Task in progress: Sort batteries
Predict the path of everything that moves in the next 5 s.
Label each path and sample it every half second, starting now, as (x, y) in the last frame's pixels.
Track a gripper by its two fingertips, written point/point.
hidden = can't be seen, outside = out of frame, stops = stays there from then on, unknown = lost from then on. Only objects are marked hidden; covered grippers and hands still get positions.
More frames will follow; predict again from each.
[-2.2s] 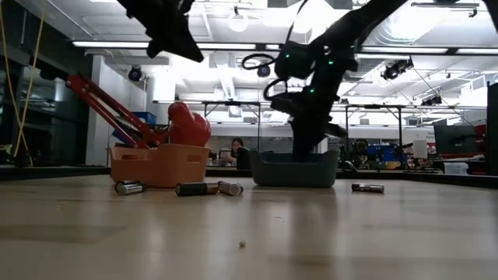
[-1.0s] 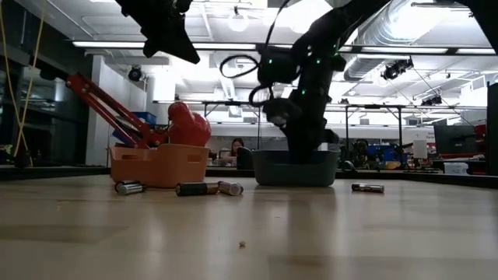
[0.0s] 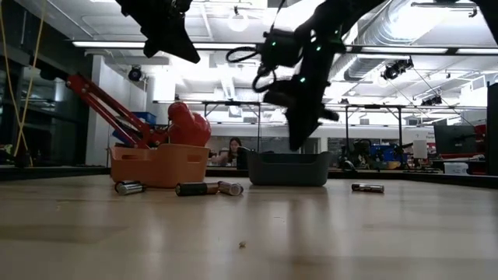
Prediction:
slim dark battery: (368, 188) (368, 188) (368, 188) (368, 188) (368, 188) (368, 188) (368, 188) (368, 188) (366, 188) (244, 91) (170, 82)
robot's left gripper: (198, 61)/(198, 61) (206, 62)/(206, 62) (202, 66)/(202, 66) (199, 72)/(199, 72) (208, 15)/(208, 15) (173, 8)/(173, 8) (175, 28)/(175, 28) (178, 39)/(178, 39) (178, 42)/(178, 42) (176, 4)/(176, 4) outside
robot's right gripper: (293, 151)/(293, 151) (309, 118)/(309, 118) (293, 105)/(293, 105) (293, 101)/(293, 101) (339, 95)/(339, 95) (419, 90)/(419, 90) (388, 135)/(388, 135) (365, 174)/(372, 175) (378, 207)/(381, 205) (244, 90)/(244, 91) (168, 98)/(175, 104)

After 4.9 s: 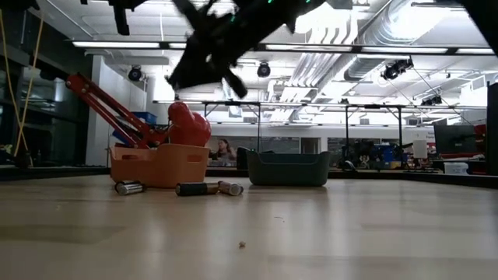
slim silver battery: (230, 188) (230, 188) (230, 188) (230, 188) (234, 188) (246, 187) (264, 185) (273, 183) (278, 183) (259, 176) (211, 160)
slim copper-tipped battery: (232, 187) (232, 187) (232, 187) (232, 187) (233, 187) (241, 187) (256, 184) (268, 183) (273, 183) stops
robot's left gripper: outside outside (170, 73)/(170, 73) (173, 75)/(173, 75) (175, 73)/(175, 73) (178, 68)/(178, 68) (183, 57)/(183, 57) (189, 46)/(189, 46) (190, 44)/(190, 44) (192, 31)/(192, 31) (191, 13)/(191, 13)
robot's right gripper: (171, 87)/(174, 91) (211, 104)/(222, 114) (240, 152)/(256, 160) (227, 154)/(244, 160) (222, 180)/(240, 183) (259, 197)/(273, 194) (269, 184)/(277, 180) (256, 167)/(264, 167) (284, 190)/(290, 186) (293, 191)/(295, 189) (253, 126)/(256, 128)

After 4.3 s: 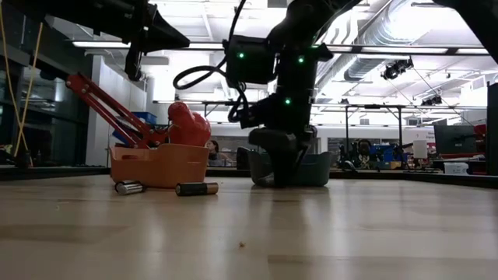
dark green basket: (290, 169) (290, 169) (290, 169) (290, 169) (290, 169) (300, 169) (308, 169) stops
slim silver battery: (278, 183) (230, 166) (183, 150) (154, 140) hidden hidden hidden hidden hidden hidden hidden
slim copper-tipped battery: (273, 183) (274, 183) (276, 183) (276, 184) (276, 184) (274, 184) (274, 184) (274, 184) (274, 184) (235, 154) (187, 117)
robot's left gripper: (190, 44)/(190, 44) (193, 27)/(193, 27) outside outside (184, 37)/(184, 37) (196, 47)/(196, 47) (196, 44)/(196, 44) (197, 41)/(197, 41) (198, 39)/(198, 39) (189, 1)/(189, 1) (182, 12)/(182, 12)
robot's right gripper: (282, 192)/(287, 188) (324, 172)/(325, 171) (180, 103)/(183, 106) (196, 93)/(217, 113) (262, 141)/(277, 144) (262, 161)/(275, 162) (252, 145)/(266, 148) (265, 169)/(281, 168) (272, 192)/(286, 189) (244, 142)/(245, 143) (182, 116)/(186, 120)

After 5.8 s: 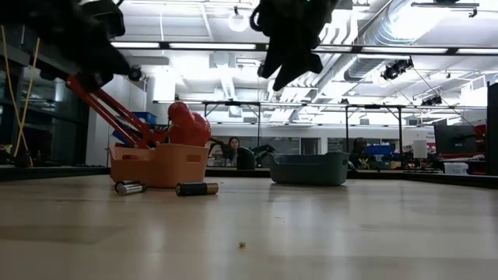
thick black battery: (128, 187) (128, 187) (128, 187) (121, 185) (90, 178) (133, 105) (231, 77) (298, 116) hidden hidden hidden
robot's left gripper: (133, 73)/(133, 73) (118, 119)/(118, 119) (127, 161)/(146, 145) (116, 187)/(137, 183) (103, 190)/(107, 190) (149, 84)/(151, 83) (238, 61)/(239, 60) (308, 106)/(311, 104) (287, 92)/(296, 80) (219, 116)/(224, 107) (190, 182)/(198, 180)
robot's right gripper: (266, 78)/(275, 89) (294, 92)/(305, 99) (350, 85)/(353, 83) (365, 41)/(370, 45) (370, 35)/(375, 39) (370, 35)/(376, 40) (361, 31)/(372, 38) (342, 21)/(355, 30) (344, 22)/(356, 31) (347, 23)/(357, 31) (348, 24)/(358, 32)

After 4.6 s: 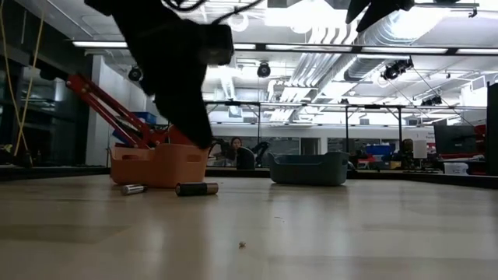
thick black and copper battery: (197, 189) (198, 190) (275, 98) hidden hidden hidden hidden hidden hidden hidden hidden
slim silver battery: (135, 189) (135, 189) (135, 189) (135, 189) (135, 189) (135, 189) (135, 189) (136, 189) (140, 164) (149, 76) (159, 127)
robot's left gripper: (209, 141)/(213, 135) (183, 195)/(192, 195) (272, 91)/(273, 90) (300, 116)/(303, 114) (255, 83)/(260, 72) (144, 116)/(152, 105) (149, 169)/(163, 169) (126, 163)/(143, 164) (137, 190)/(140, 190) (140, 73)/(140, 73) (163, 140)/(163, 139)
robot's right gripper: (347, 24)/(357, 31) (348, 24)/(358, 32) (343, 21)/(353, 29) outside/(331, 11) (317, 3)/(328, 17) (330, 30)/(340, 38) (338, 34)/(344, 40) (341, 34)/(343, 40) (342, 35)/(344, 40) (342, 35)/(345, 40) (341, 35)/(350, 42)

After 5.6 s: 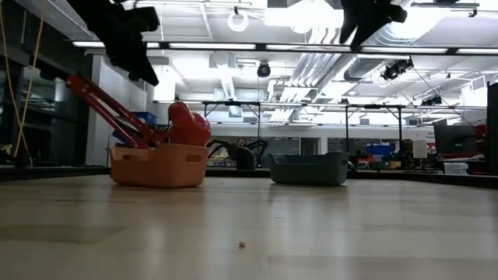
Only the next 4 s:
robot's left gripper: (158, 86)/(159, 86) (156, 72)/(156, 72) (172, 117)/(172, 117) (172, 155)/(172, 155) (194, 120)/(194, 120) (163, 34)/(163, 34) (153, 52)/(153, 52) (143, 47)/(142, 46) (149, 74)/(149, 74)
robot's right gripper: (341, 43)/(352, 48) (374, 61)/(374, 61) (373, 101)/(373, 101) (358, 78)/(358, 78) (354, 64)/(354, 64) (338, 14)/(338, 14) (337, 86)/(337, 86) (312, 143)/(312, 143) (289, 167)/(289, 167)

